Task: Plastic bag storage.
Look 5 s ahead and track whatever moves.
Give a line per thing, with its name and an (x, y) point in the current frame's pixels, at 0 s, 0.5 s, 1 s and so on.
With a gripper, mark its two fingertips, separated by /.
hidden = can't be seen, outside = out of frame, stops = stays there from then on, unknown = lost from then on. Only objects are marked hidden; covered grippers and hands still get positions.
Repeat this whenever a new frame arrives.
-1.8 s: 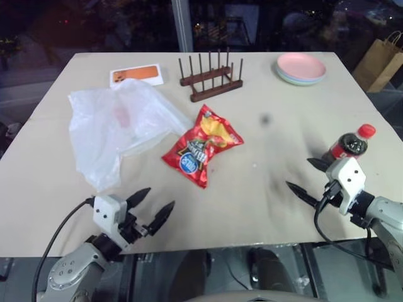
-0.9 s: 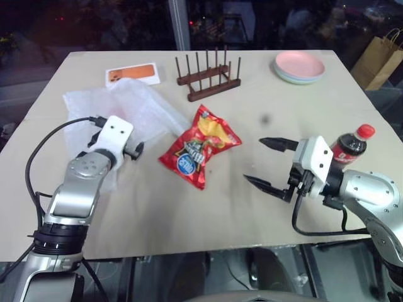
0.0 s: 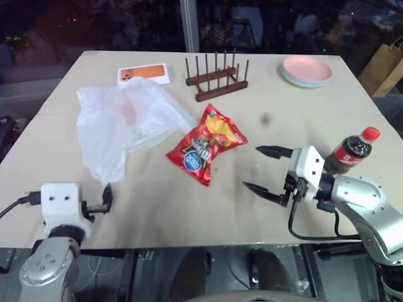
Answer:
white plastic bag: (120, 125) (120, 125) (123, 118) (121, 130) (112, 137) (112, 139) stops
red chip bag: (201, 145) (201, 145) (199, 145) (199, 145) (194, 146) (194, 146) stops
cola bottle: (349, 152) (349, 152) (346, 149) (346, 148) (344, 148) (343, 148) (338, 146) stops
left gripper: (68, 184)/(110, 183) (94, 166)/(133, 167) (121, 124)/(131, 122) (126, 160)/(130, 158) (71, 187)/(99, 180) (87, 194)/(112, 194) (90, 154)/(120, 162) (103, 151)/(138, 160) (111, 156)/(142, 165) (88, 136)/(121, 138) (71, 190)/(113, 189)
right gripper: (242, 182)/(256, 148) (241, 177)/(256, 145) (220, 159)/(235, 132) (208, 143)/(223, 115) (203, 144)/(217, 114) (203, 146)/(215, 116) (210, 146)/(224, 116) (221, 146)/(236, 118) stops

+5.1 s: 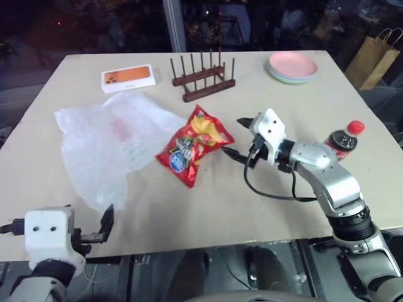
white plastic bag: (110, 140) (111, 135) (111, 135) (111, 137) (114, 121) (124, 84) (137, 50) (133, 52) (135, 62) (142, 76) (135, 94)
cola bottle: (337, 145) (337, 145) (337, 145) (337, 145) (337, 145) (337, 145) (337, 145) (332, 143) stops
left gripper: (68, 205)/(113, 204) (99, 182)/(125, 179) (107, 180)/(130, 179) (108, 185)/(134, 184) (116, 149)/(133, 148) (123, 66)/(133, 66) (113, 0)/(117, 0) (127, 0)/(130, 0) (140, 0)/(142, 0) (120, 8)/(124, 12) (108, 50)/(111, 52)
right gripper: (221, 148)/(236, 120) (222, 149)/(238, 122) (223, 151)/(238, 124) (224, 154)/(239, 126) (219, 144)/(236, 116) (207, 114)/(228, 89) (199, 89)/(219, 68) (184, 86)/(199, 70) (164, 81)/(176, 68) (175, 97)/(198, 79) (179, 107)/(197, 88)

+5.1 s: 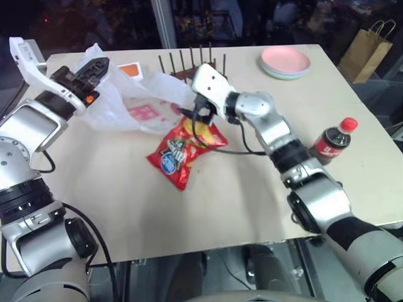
white plastic bag: (134, 98) (142, 101) (144, 99) (145, 103) (136, 107) (131, 109) (123, 117) (115, 121) (118, 119) (121, 119) (123, 117)
red chip bag: (186, 147) (186, 147) (190, 146) (169, 144) (143, 158) (143, 165) (156, 146) (160, 134) (157, 124) (157, 117) (156, 113)
left gripper: (106, 58)/(109, 60) (104, 65)/(107, 67) (111, 59)/(114, 61) (122, 73)/(126, 75) (110, 73)/(113, 75) (103, 70)/(107, 72) (114, 116)/(117, 118) (112, 138)/(114, 140) (100, 135)/(102, 137) (89, 131)/(91, 133) (112, 130)/(115, 132)
right gripper: (179, 109)/(196, 89) (207, 141)/(225, 125) (203, 140)/(208, 136) (188, 139)/(192, 136) (171, 147)/(174, 144) (169, 155)/(172, 151) (178, 140)/(181, 138) (182, 131)/(184, 128) (180, 122)/(182, 119) (179, 115)/(181, 113) (174, 108)/(177, 106)

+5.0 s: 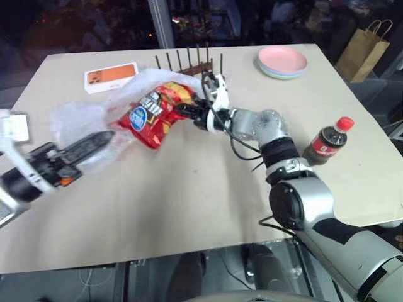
white plastic bag: (123, 117) (125, 132) (137, 130) (145, 129) (141, 128) (144, 129) (162, 53) (217, 106) (231, 111) (240, 112) (234, 118)
red chip bag: (156, 113) (150, 131) (148, 132) (157, 132) (155, 133) (157, 133) (183, 85) (225, 118) (225, 119) (230, 120) (225, 123)
cola bottle: (328, 142) (328, 142) (328, 142) (334, 145) (329, 143) (335, 146) (335, 146) (335, 146) (336, 145) (341, 147) (341, 143)
left gripper: (112, 130)/(115, 132) (177, 145)/(179, 147) (169, 139)/(171, 141) (173, 115)/(175, 117) (179, 115)/(181, 116) (162, 113)/(165, 115) (72, 0)/(76, 0) (159, 70)/(162, 72) (180, 72)/(182, 74) (189, 75)/(191, 77) (191, 74)/(195, 76)
right gripper: (174, 108)/(177, 106) (169, 130)/(171, 127) (159, 124)/(165, 121) (212, 135)/(230, 115) (237, 138)/(259, 119) (215, 129)/(224, 118) (255, 6)/(258, 3) (288, 92)/(293, 88) (297, 116)/(314, 110) (324, 117)/(357, 110) (325, 142)/(354, 133)

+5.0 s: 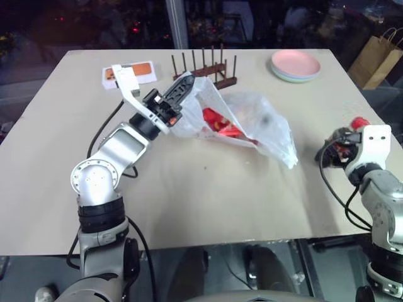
white plastic bag: (234, 118) (232, 116) (220, 110) (220, 109) (225, 105) (214, 97) (210, 95) (211, 100) (214, 101) (217, 102) (225, 85)
red chip bag: (225, 123) (220, 123) (217, 116) (220, 115) (221, 111) (215, 104) (211, 101) (211, 101) (206, 101) (204, 101) (216, 101)
cola bottle: (341, 143) (336, 91) (229, 115) (232, 87) (217, 114) (209, 112) (209, 104) (216, 112) (218, 117) (217, 118) (229, 117)
left gripper: (191, 74)/(195, 76) (188, 72)/(191, 74) (185, 59)/(188, 61) (179, 74)/(181, 75) (170, 55)/(173, 57) (178, 65)/(182, 66) (182, 69)/(186, 71) (187, 71)/(190, 73) (178, 60)/(181, 62) (172, 57)/(175, 59) (154, 33)/(157, 34)
right gripper: (325, 142)/(354, 133) (310, 90)/(337, 77) (219, 121)/(242, 108) (213, 91)/(242, 75) (203, 119)/(227, 103) (197, 114)/(217, 101) (195, 105)/(217, 90) (203, 109)/(228, 93) (231, 114)/(255, 94) (263, 118)/(285, 99) (304, 68)/(312, 63)

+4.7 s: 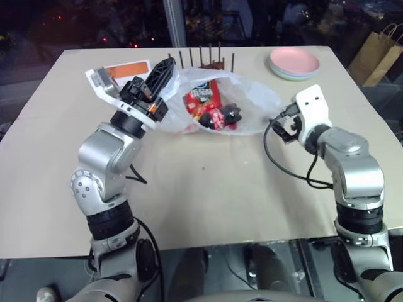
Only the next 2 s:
white plastic bag: (217, 102) (229, 73) (247, 74) (251, 126) (251, 142)
red chip bag: (204, 101) (224, 101) (238, 92) (248, 120) (250, 127)
cola bottle: (217, 118) (237, 117) (243, 116) (239, 144) (238, 151)
left gripper: (172, 57)/(175, 59) (141, 16)/(144, 17) (160, 33)/(163, 35) (187, 137)/(189, 139) (158, 166)/(175, 180)
right gripper: (269, 120)/(282, 111) (327, 34)/(332, 32) (348, 27)/(351, 25) (308, 153)/(312, 150) (320, 205)/(339, 185)

